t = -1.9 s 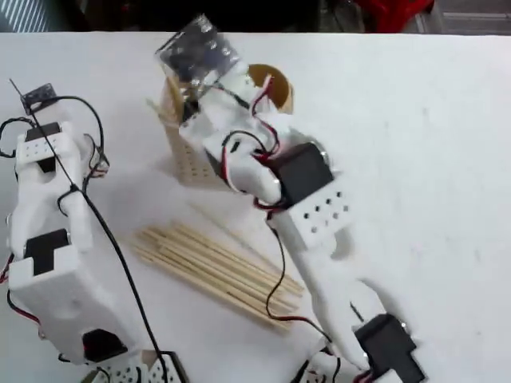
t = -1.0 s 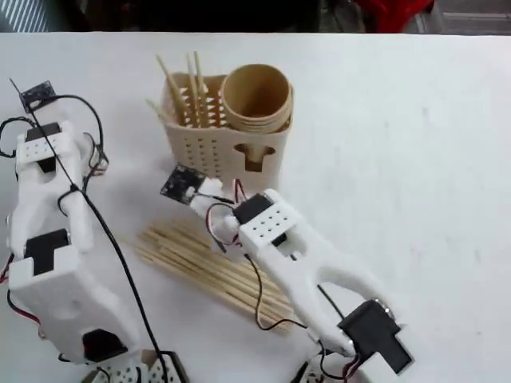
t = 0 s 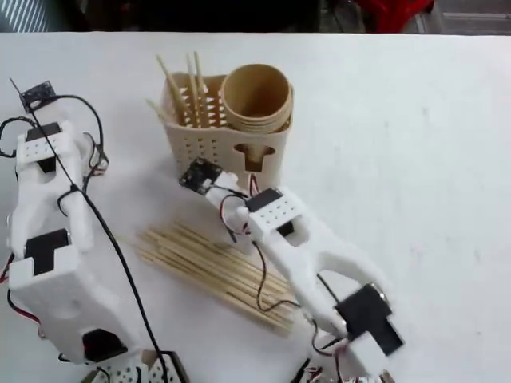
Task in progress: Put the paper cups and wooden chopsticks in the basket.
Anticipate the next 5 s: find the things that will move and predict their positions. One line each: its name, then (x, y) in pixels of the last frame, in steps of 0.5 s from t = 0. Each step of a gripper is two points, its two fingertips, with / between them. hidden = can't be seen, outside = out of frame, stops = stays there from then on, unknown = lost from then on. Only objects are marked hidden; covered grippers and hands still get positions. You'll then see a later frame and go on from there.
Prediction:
wooden chopstick: (247, 241) (239, 191) (183, 80) (145, 31) (149, 57) (176, 75) (195, 109) stops
wooden chopstick: (236, 258) (236, 258) (236, 258) (236, 258) (236, 258) (236, 258) (236, 258) (235, 257) (234, 252) (234, 251) (234, 247)
right gripper: (243, 242)/(247, 237) (226, 188)/(232, 182) (175, 80)/(184, 73) (131, 25)/(142, 16) (141, 55)/(150, 48) (174, 76)/(186, 67) (201, 132)/(228, 108) (228, 256)/(242, 237) (230, 265)/(242, 247) (231, 263)/(242, 246) (231, 258)/(242, 241)

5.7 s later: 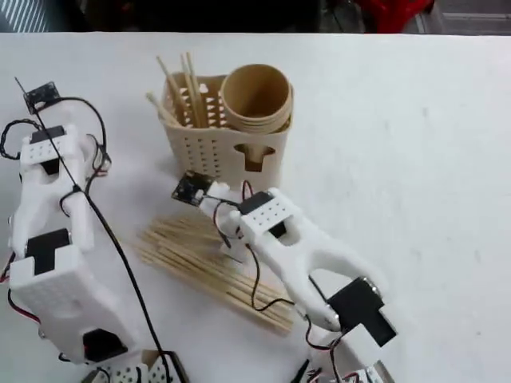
beige perforated basket: (227, 132) (227, 132) (227, 132) (227, 132) (227, 132) (227, 132) (227, 132) (227, 132) (225, 143) (222, 161) (218, 160)
stack of brown paper cups: (256, 107) (256, 107) (256, 107) (256, 107) (256, 107) (256, 107) (256, 107) (256, 107) (256, 127) (255, 159) (252, 160)
wooden chopstick: (195, 109) (195, 109) (195, 109) (195, 109) (195, 109) (195, 109) (195, 109) (195, 109) (193, 130) (190, 165) (188, 177)
wooden chopstick: (235, 242) (237, 242) (238, 242) (242, 239) (252, 221) (227, 157) (203, 124) (179, 91) (172, 109) (177, 159) (180, 180)
wooden chopstick: (232, 246) (234, 246) (235, 246) (235, 246) (240, 258) stops
wooden chopstick: (223, 245) (224, 246) (224, 246) (224, 246) (224, 255) stops
right gripper: (232, 251)/(241, 235) (240, 252)/(248, 238) (239, 248)/(245, 239) (240, 243)/(244, 237) (242, 219)/(247, 214) (221, 160)/(230, 152) (199, 128)/(207, 121) (177, 96)/(185, 90) (181, 119)/(189, 113) (203, 178)/(210, 171) (220, 197)/(227, 190)

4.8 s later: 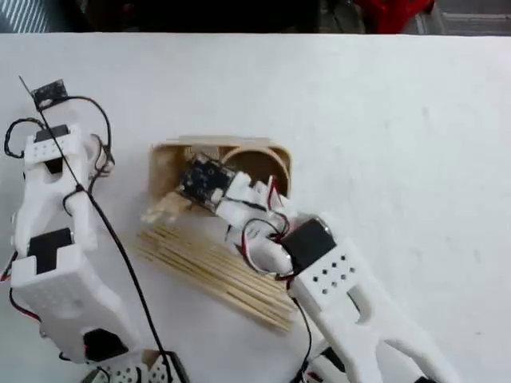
beige perforated basket: (220, 172) (215, 141) (209, 130) (205, 120) (204, 120) (208, 125) (212, 134) (217, 149) (223, 154) (230, 145) (235, 140)
stack of brown paper cups: (254, 179) (249, 132) (240, 108) (231, 91) (231, 91) (237, 99) (244, 113) (250, 136) (256, 143) (263, 125) (267, 115)
wooden chopstick: (188, 187) (188, 163) (184, 149) (170, 109) (168, 109) (171, 117) (175, 136) (179, 164) (185, 169) (195, 140) (201, 122)
wooden chopstick: (180, 190) (180, 166) (176, 151) (165, 113) (164, 113) (167, 122) (170, 141) (176, 169) (183, 173) (192, 142) (198, 124)
right gripper: (216, 214)/(223, 206) (227, 172)/(233, 166) (216, 128)/(224, 121) (229, 105)/(237, 100) (259, 94)/(268, 91) (263, 109)/(271, 105) (269, 117)/(278, 114) (281, 131)/(289, 130) (287, 135)/(295, 133) (285, 121)/(294, 119) (238, 149)/(251, 141)

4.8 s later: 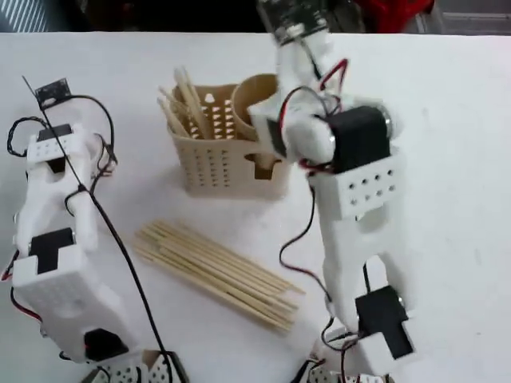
wooden chopstick: (240, 258) (240, 258) (238, 253) (236, 245) (226, 218) (196, 153) (166, 89) (182, 81) (197, 103) (203, 120) (204, 120)
wooden chopstick: (224, 255) (224, 255) (224, 252) (225, 245) stops
right gripper: (283, 113)/(293, 110) (219, 207)/(233, 193) (227, 263)/(239, 246) (233, 253)/(240, 241) (224, 220)/(229, 214) (190, 152)/(196, 145) (156, 85)/(164, 77) (177, 81)/(185, 75) (196, 87)/(214, 76) (208, 150)/(228, 131) (222, 249)/(233, 227)

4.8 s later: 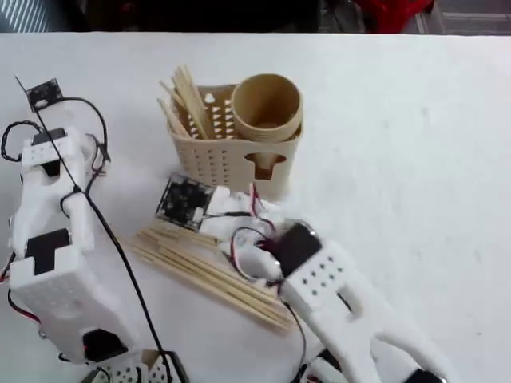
wooden chopstick: (228, 247) (228, 247) (226, 243) (227, 232) (231, 224) (211, 132) (162, 68) (206, 118) stops
right gripper: (216, 242)/(228, 219) (232, 259)/(242, 239) (234, 251)/(238, 243) (230, 238)/(233, 231) (226, 227)/(231, 219) (203, 132)/(214, 125) (151, 63)/(161, 56) (176, 74)/(199, 57) (196, 143)/(218, 123) (221, 247)/(233, 228) (228, 263)/(239, 245)

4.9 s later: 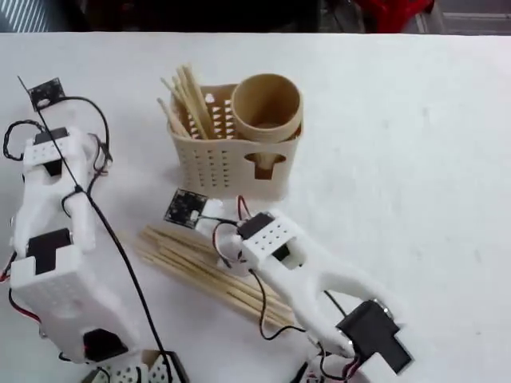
right gripper: (228, 263)/(240, 245) (228, 264)/(238, 246) (233, 262)/(242, 246) (239, 260)/(248, 246) (240, 261)/(248, 249) (238, 265)/(244, 254) (240, 254)/(245, 247) (229, 241)/(234, 235) (213, 227)/(220, 217) (218, 243)/(230, 226) (224, 268)/(235, 251)

